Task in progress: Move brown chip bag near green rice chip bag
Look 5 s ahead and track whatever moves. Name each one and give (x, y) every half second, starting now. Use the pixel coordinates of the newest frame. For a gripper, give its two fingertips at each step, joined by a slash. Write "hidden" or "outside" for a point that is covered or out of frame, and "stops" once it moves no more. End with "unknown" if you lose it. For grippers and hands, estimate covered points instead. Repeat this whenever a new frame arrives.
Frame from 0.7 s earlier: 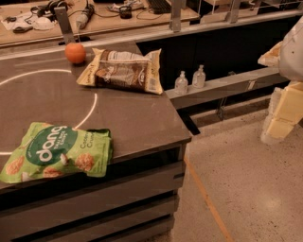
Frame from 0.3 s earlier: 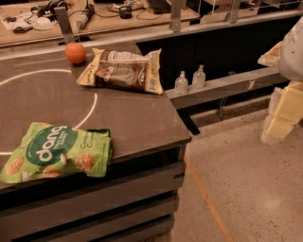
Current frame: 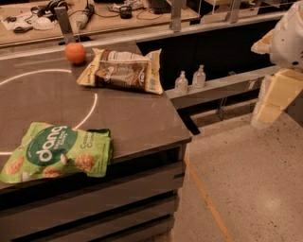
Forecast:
robot gripper with yellow fingers: (257, 126)/(252, 49) (240, 101)/(241, 30) (232, 93)/(237, 24) (219, 88)/(229, 24) (202, 81)/(215, 21) (185, 73)/(199, 17) (173, 70)/(188, 17) (165, 70)/(179, 21) (157, 71)/(172, 25) (149, 73)/(163, 30) (140, 79)/(151, 37)

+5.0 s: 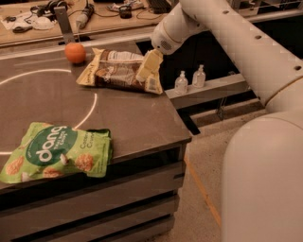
brown chip bag: (123, 71) (122, 71) (121, 72) (120, 71) (124, 72) (128, 72) (127, 73) (119, 74) (109, 76) (99, 80) (88, 86)
robot gripper with yellow fingers: (140, 79)/(151, 37) (136, 82)/(145, 46) (132, 85)/(139, 55) (132, 85)/(135, 73) (135, 77)/(137, 68) (139, 66)/(140, 60) (137, 60)/(139, 55) (129, 60)/(131, 54) (121, 60)/(122, 55) (111, 62)/(113, 56) (100, 64)/(101, 58)

